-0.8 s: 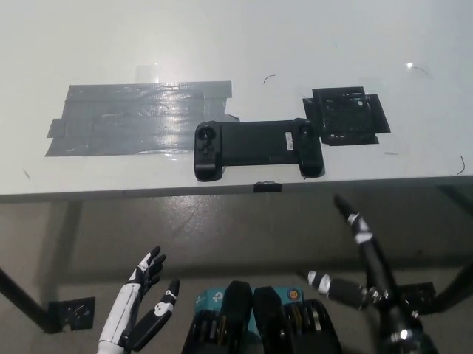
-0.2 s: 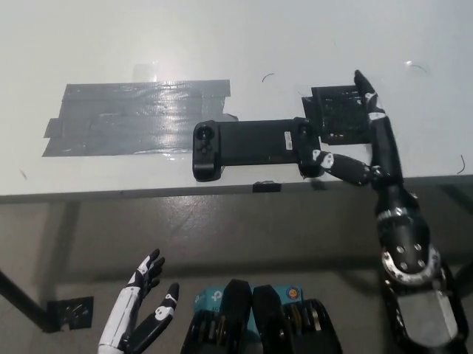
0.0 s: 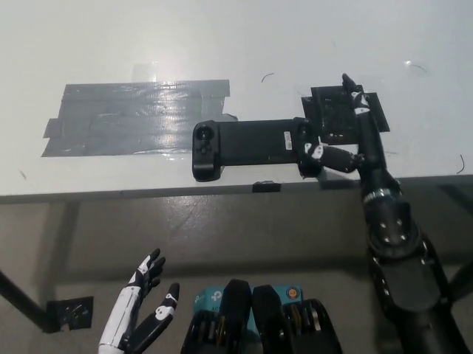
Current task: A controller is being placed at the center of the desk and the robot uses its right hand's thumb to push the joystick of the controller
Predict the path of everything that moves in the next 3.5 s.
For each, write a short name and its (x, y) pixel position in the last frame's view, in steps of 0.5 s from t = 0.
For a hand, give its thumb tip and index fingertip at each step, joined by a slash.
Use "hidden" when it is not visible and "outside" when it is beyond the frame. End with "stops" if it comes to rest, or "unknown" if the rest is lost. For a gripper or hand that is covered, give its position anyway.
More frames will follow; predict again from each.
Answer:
left robot hand: (176, 283)/(158, 249) (177, 277)/(160, 240) (176, 275)/(160, 237) (176, 270)/(161, 232) (176, 265)/(161, 228) (177, 260)/(161, 224) (174, 259)/(158, 223) (173, 261)/(157, 226)
right robot hand: (298, 145)/(344, 74) (290, 129)/(336, 66) (299, 126)/(354, 90) (310, 104)/(357, 62) (321, 109)/(371, 52) (320, 190)/(386, 109) (299, 265)/(333, 198) (292, 277)/(323, 207)

